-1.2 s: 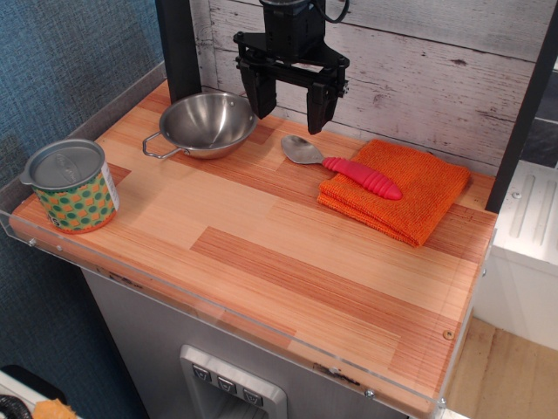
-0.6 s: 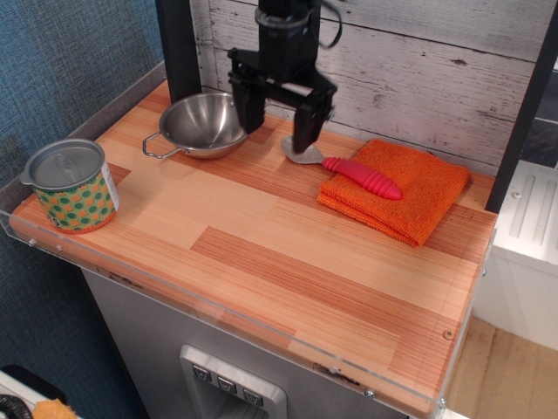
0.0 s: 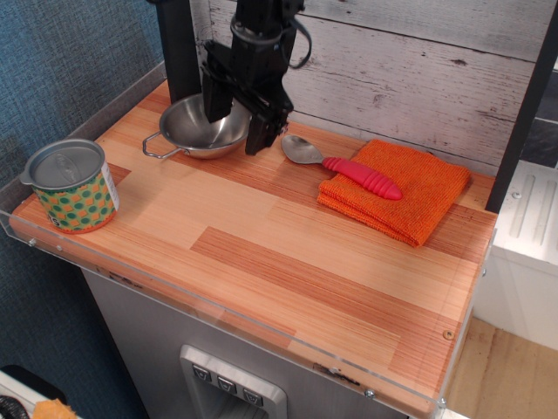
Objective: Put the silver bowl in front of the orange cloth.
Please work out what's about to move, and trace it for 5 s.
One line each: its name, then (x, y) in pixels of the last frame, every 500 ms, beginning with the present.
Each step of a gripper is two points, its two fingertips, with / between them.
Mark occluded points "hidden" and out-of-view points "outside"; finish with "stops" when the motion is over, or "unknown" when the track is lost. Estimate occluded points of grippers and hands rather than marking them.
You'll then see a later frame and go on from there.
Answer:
silver bowl: (208, 126) (208, 126) (208, 126) (204, 122) (203, 114) (208, 106) (233, 140) (277, 193) (314, 242) (331, 264) (342, 271)
black robot gripper: (214, 120)/(251, 154) (215, 131)/(244, 166) (211, 142)/(232, 168) (212, 144)/(224, 160) (215, 139)/(222, 150) (224, 132)/(231, 145) (249, 172)/(257, 185) (291, 232)/(296, 247) (321, 289)/(326, 305) (329, 308)/(337, 336) (334, 306)/(347, 353)

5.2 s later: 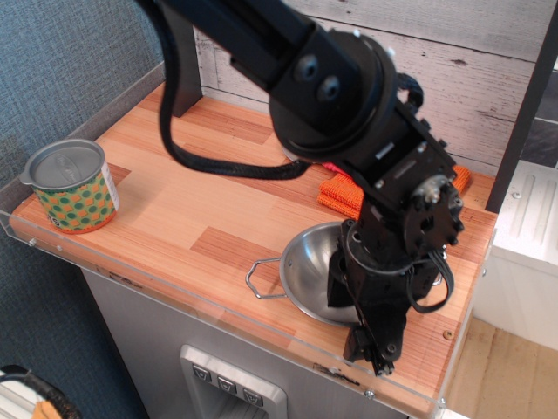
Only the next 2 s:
black robot gripper: (336, 305)/(351, 360) (321, 275)/(345, 336) (290, 233)/(322, 291) (212, 192)/(254, 230) (139, 157)/(189, 182)

